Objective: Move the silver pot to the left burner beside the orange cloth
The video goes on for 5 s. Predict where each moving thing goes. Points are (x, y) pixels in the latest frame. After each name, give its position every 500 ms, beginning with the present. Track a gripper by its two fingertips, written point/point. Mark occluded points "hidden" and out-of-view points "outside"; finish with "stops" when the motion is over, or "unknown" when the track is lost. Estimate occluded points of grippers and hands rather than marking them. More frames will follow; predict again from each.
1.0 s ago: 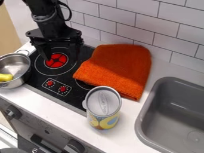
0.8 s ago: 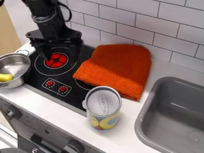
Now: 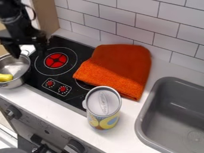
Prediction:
silver pot: (13, 70) (13, 70) (13, 70) (14, 68) (15, 69) (17, 68) (23, 62) (32, 55) (40, 52) (46, 54) (49, 56)
yellow toy squash: (4, 78) (4, 78) (4, 78) (7, 75) (7, 75) (10, 74) (17, 67) (25, 59) (33, 54) (40, 56) (42, 58)
black robot gripper: (17, 58)/(42, 57) (15, 66)/(40, 65) (22, 71)/(36, 71) (29, 69)/(33, 70) (29, 69)/(33, 70) (32, 67)/(37, 68) (40, 61)/(45, 63) (47, 56)/(52, 59) (54, 54)/(59, 57) (61, 56)/(67, 58) (64, 57)/(73, 59)

